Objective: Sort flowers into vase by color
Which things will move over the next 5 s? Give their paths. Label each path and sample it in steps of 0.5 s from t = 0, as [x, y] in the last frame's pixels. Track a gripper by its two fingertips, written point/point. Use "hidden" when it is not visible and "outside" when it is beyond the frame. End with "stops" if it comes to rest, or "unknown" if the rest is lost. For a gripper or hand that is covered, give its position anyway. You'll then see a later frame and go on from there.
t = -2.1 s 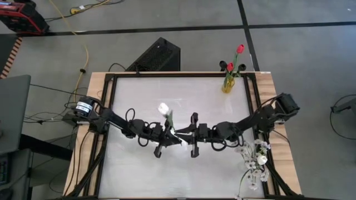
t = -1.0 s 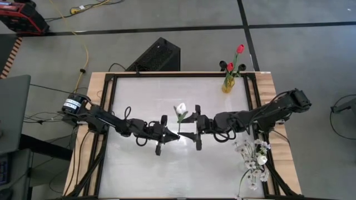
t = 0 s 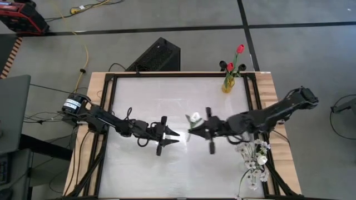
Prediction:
white tulip: [194, 122] [231, 120] [269, 118] [306, 116] [306, 129] [298, 143] [287, 156] [281, 161] [279, 159] [277, 158] [273, 158]
robot's left gripper: [180, 136]/[179, 140] [179, 135]/[179, 140] [179, 135]/[179, 139] [177, 136]/[178, 140] [177, 132]/[178, 137] [177, 131]/[178, 136] [176, 132]/[177, 136] [176, 131]/[177, 136] stops
robot's right gripper: [185, 130]/[185, 130] [229, 130]/[229, 130] [254, 125]/[253, 125] [275, 139]/[275, 138] [299, 147]/[298, 147] [285, 160]/[284, 160] [277, 166]/[276, 165] [269, 168]/[268, 168] [272, 168]/[271, 168] [271, 164]/[270, 163] [264, 163]/[264, 163]

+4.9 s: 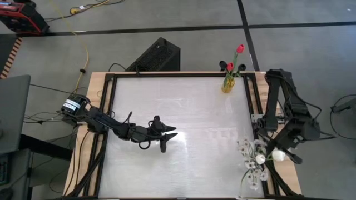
white tulip: [275, 157] [268, 162] [267, 161] [267, 160] [265, 159] [265, 161] [266, 165] [269, 168] stops
robot's right gripper: [266, 162]/[265, 162] [261, 166]/[260, 166] [260, 166]/[258, 164] [264, 168]/[262, 166] [263, 167]/[260, 165] [261, 166]/[258, 163] [268, 167]/[261, 161] [274, 157]/[267, 151] [263, 127]/[258, 121] [240, 124]/[240, 121] [209, 110]/[209, 109]

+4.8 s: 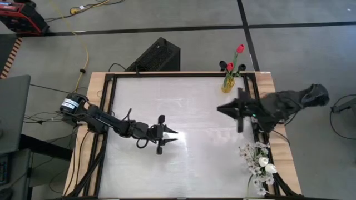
robot's left gripper: [178, 134]/[178, 139] [166, 124]/[166, 129] [149, 119]/[149, 124] [143, 117]/[144, 122] [139, 119]/[139, 124] [139, 121]/[139, 126] [138, 114]/[139, 119] stops
robot's right gripper: [220, 113]/[220, 112] [202, 118]/[202, 118] [206, 111]/[206, 111] [209, 115]/[209, 114] [211, 113]/[211, 112] [212, 118]/[212, 118] [213, 115]/[213, 114] stops

